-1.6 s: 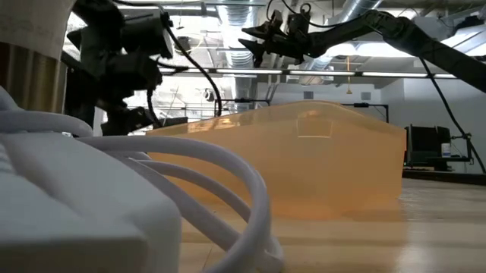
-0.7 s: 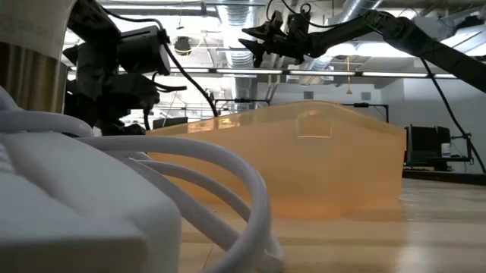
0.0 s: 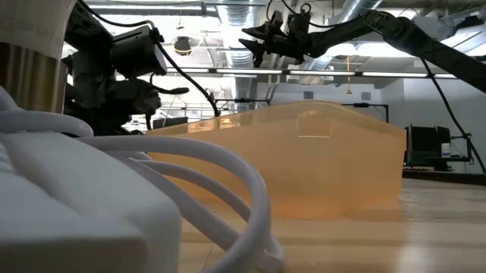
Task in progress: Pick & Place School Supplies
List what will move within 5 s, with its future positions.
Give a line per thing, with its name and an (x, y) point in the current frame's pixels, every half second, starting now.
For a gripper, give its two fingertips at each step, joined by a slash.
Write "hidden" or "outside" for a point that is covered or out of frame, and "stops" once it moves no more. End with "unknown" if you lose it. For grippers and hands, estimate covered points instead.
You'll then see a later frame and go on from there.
translucent orange plastic box: (283, 161) (283, 161) (283, 161) (283, 161) (283, 161) (283, 161) (283, 161) (283, 161) (289, 161) (295, 161) (298, 162)
robot's left gripper: (88, 198)/(80, 196) (97, 149)/(97, 148) (18, 60)/(19, 58) outside outside outside (86, 83)/(87, 82) (123, 132)/(123, 132) (139, 163)/(139, 163) (138, 174)/(138, 174) (135, 196)/(135, 196)
robot's right gripper: (242, 28)/(239, 37) (242, 28)/(239, 36) (245, 27)/(242, 35) (246, 28)/(243, 35) (246, 27)/(243, 36) (247, 30)/(244, 37) (247, 33)/(247, 33) (247, 36)/(247, 36) (249, 39)/(249, 39) (253, 41)/(253, 41) (253, 42)/(253, 42)

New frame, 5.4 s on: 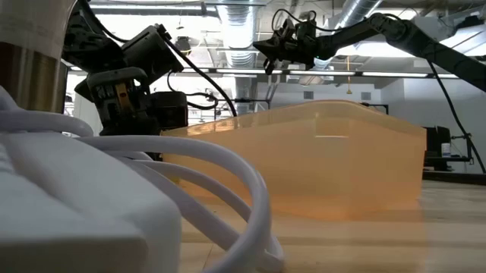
small yellow item: (167, 181) (167, 181) (167, 181) (167, 181) (167, 181) (167, 181) (167, 181) (167, 181) hidden (118, 61) hidden
robot's left gripper: (138, 207)/(138, 207) (144, 208)/(144, 208) (120, 180)/(121, 175) (117, 128)/(108, 103) (133, 158)/(120, 144) (143, 155)/(130, 141) (139, 165)/(124, 153) (148, 191)/(136, 184) (141, 198)/(140, 196) (126, 100)/(126, 96) outside
robot's right gripper: (254, 42)/(254, 42) (259, 45)/(259, 45) (262, 46)/(262, 46) (261, 43)/(259, 48) (258, 40)/(254, 48) (258, 40)/(255, 48) (256, 39)/(253, 47) (254, 38)/(251, 45) (254, 38)/(251, 44) (262, 11)/(259, 18) outside/(261, 3)

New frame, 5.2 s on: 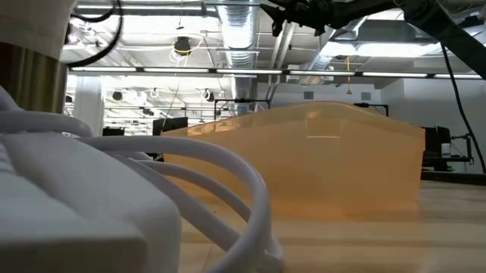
white lamp base with bulb and cord: (95, 176) (97, 176) (109, 177) (116, 177) stops
robot's left gripper: outside outside outside outside (110, 48)/(112, 25) (123, 37)/(122, 18) outside outside outside outside (94, 26)/(79, 5)
robot's right gripper: outside/(261, 3) outside/(260, 4) outside/(260, 3) outside outside outside outside outside outside outside (408, 4)/(402, 21)

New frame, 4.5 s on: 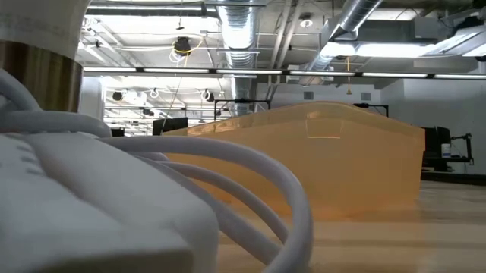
robot's left gripper: outside (94, 26)/(79, 5) (81, 16)/outside (82, 25)/(65, 2) (86, 39)/(69, 17) (86, 56)/(71, 36) (88, 59)/(74, 39) (88, 59)/(74, 39) (88, 59)/(74, 39) (88, 57)/(74, 37) (89, 55)/(74, 35)
robot's right gripper: outside (408, 4)/(402, 21) (390, 22)/(384, 37) (371, 83)/(368, 93) (370, 85)/(367, 95) (369, 90)/(367, 100) (367, 106)/(366, 115) (367, 106)/(366, 115) (367, 110)/(366, 119) (367, 118)/(366, 127) (367, 118)/(366, 127)

